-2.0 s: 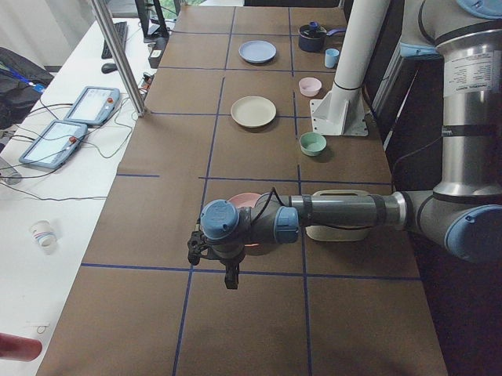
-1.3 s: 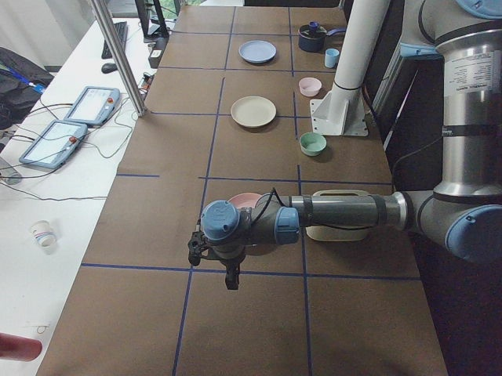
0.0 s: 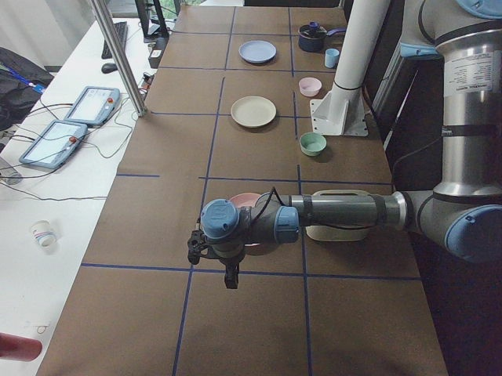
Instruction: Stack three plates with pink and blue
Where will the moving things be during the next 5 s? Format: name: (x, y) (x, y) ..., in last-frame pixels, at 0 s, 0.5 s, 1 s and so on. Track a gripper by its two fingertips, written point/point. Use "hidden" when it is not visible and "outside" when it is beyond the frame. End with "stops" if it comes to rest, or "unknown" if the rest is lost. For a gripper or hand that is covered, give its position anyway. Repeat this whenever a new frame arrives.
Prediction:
pink plate: (249, 219) (249, 219) (249, 219) (249, 219) (249, 219) (249, 219) (249, 219) (249, 216) (247, 202) (239, 168) (239, 137)
robot's left gripper: (235, 281)/(238, 252) (231, 265)/(234, 238) (242, 253)/(242, 228) (247, 256)/(246, 233) (248, 255)/(247, 234) (251, 254)/(250, 237) (251, 250)/(251, 241) (253, 243)/(253, 242) (250, 230)/(250, 229) (242, 197)/(242, 196) (240, 151)/(240, 151)

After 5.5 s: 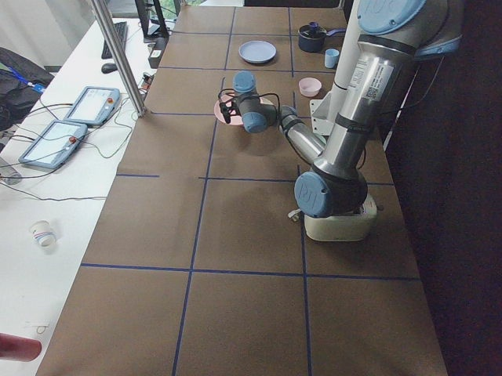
pink plate: (238, 109) (249, 108) (252, 109) stops
blue plate: (257, 52) (257, 52) (257, 52) (257, 52) (257, 52) (257, 52) (257, 52) (257, 51) (256, 50) (251, 49) (240, 51)
robot's left gripper: (248, 125)/(248, 125) (259, 121)/(259, 120) (264, 119)/(263, 118) (264, 120)/(262, 115) (264, 123)/(257, 107) (265, 120)/(256, 105) (264, 122)/(255, 107) (263, 122)/(254, 107) (262, 125)/(253, 109) (256, 136)/(249, 120) (247, 161)/(245, 143)
robot's right gripper: outside (250, 5)/(251, 0) (247, 15)/(249, 11) (249, 25)/(252, 20) (253, 34)/(255, 28) (257, 40)/(259, 34) (258, 42)/(260, 36) (260, 42)/(260, 39) (259, 40)/(259, 40) (254, 37)/(254, 37) (242, 34)/(242, 34)

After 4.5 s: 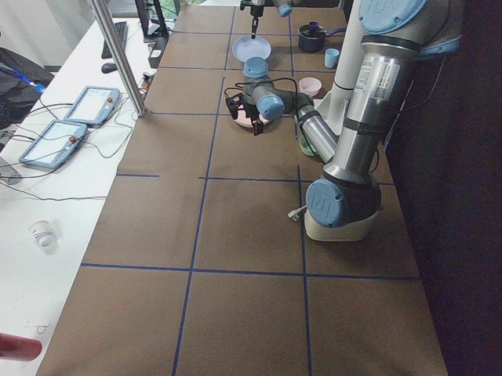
blue plate: (252, 49) (241, 50) (237, 60) (244, 76) (247, 86) (249, 95) (251, 102) (252, 105) stops
robot's left gripper: (257, 135)/(249, 119) (248, 160)/(246, 142) (241, 192)/(243, 171) (235, 215)/(239, 192) (235, 223)/(238, 199) (236, 224)/(239, 200) (236, 225)/(239, 201) (235, 225)/(239, 200) (231, 238)/(235, 212) (232, 265)/(236, 237) (227, 270)/(231, 242)
robot's right gripper: (254, 37)/(255, 37) (243, 34)/(243, 34) (241, 49)/(241, 49) (252, 75)/(252, 75) (253, 87)/(254, 87) (253, 87)/(253, 86) (253, 86)/(253, 86) (249, 82)/(250, 78) (238, 58)/(239, 50) (239, 29)/(238, 22) (248, 14)/(246, 8)

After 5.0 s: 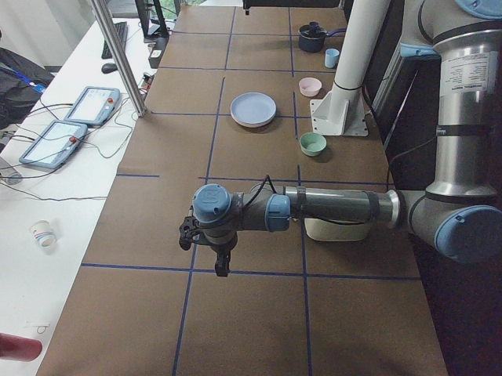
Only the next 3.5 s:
robot's left gripper: (227, 270)/(231, 242) (225, 272)/(229, 244) (225, 272)/(229, 244) (227, 274)/(230, 245) (227, 274)/(231, 246) (228, 276)/(231, 247) (230, 281)/(234, 252) (230, 282)/(234, 253)
robot's right gripper: (249, 13)/(247, 8) (250, 7)/(249, 1) (251, 1)/outside stops

